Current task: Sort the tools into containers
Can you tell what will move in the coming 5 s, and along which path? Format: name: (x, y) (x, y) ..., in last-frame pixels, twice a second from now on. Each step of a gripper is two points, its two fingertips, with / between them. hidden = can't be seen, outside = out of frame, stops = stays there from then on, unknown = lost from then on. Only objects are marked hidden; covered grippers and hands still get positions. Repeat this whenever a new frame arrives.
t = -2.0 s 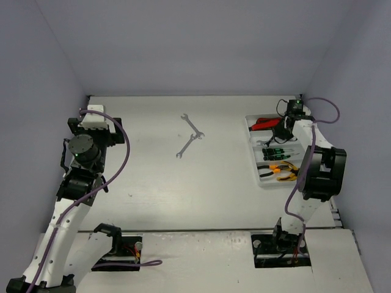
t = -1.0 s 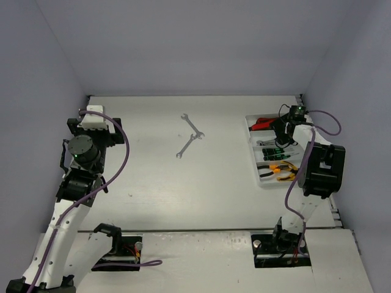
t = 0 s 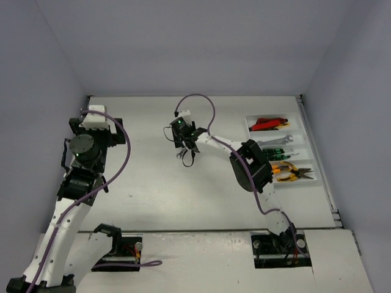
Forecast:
medium silver wrench: (186, 146) (186, 146) hidden hidden (202, 177) (202, 176) (205, 173) (249, 140) (272, 135) (271, 139) (269, 140)
robot's right gripper: (181, 142)/(190, 140) (184, 147)/(191, 146) (195, 168)/(198, 167) (204, 186)/(209, 184) (201, 179)/(208, 176) (199, 176)/(204, 174) (201, 174)/(204, 173) (246, 135)/(248, 136) (276, 134)/(277, 136) (275, 132)/(277, 138) (249, 115)/(256, 120)

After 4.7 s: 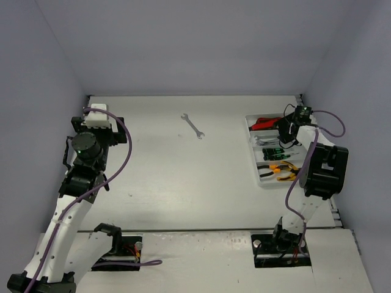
large silver wrench: (192, 126) (192, 126) (192, 126) (192, 125) (191, 129) (192, 153) (190, 175) (189, 179) (187, 179) (198, 168) (242, 137)
robot's right gripper: (273, 127)/(277, 136) (214, 116)/(223, 116) (199, 136)/(208, 132) (194, 134)/(202, 130) (189, 135)/(192, 133) (197, 160)/(200, 159) (190, 189)/(196, 187) (190, 183)/(197, 180) (185, 180)/(191, 177) (187, 175)/(190, 174) (240, 133)/(242, 134)

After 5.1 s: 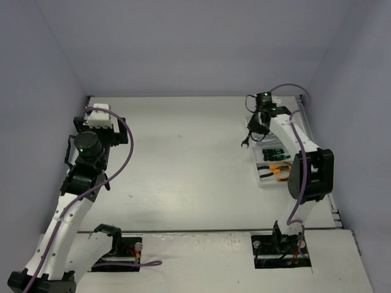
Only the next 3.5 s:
large silver wrench: (251, 131) (257, 135) (264, 138) stops
robot's left gripper: (95, 122)/(122, 122) (94, 122)/(121, 122) (94, 122)/(121, 122) (94, 122)/(121, 122) (93, 122)/(120, 122) (86, 133)/(114, 132) (85, 157)/(112, 155) (87, 164)/(113, 162)
robot's right gripper: (250, 129)/(252, 131) (276, 132)/(277, 135) (272, 137)/(273, 140) (275, 120)/(281, 134) (272, 113)/(292, 125) (277, 136)/(302, 139) (273, 152)/(301, 150) (276, 156)/(304, 154)

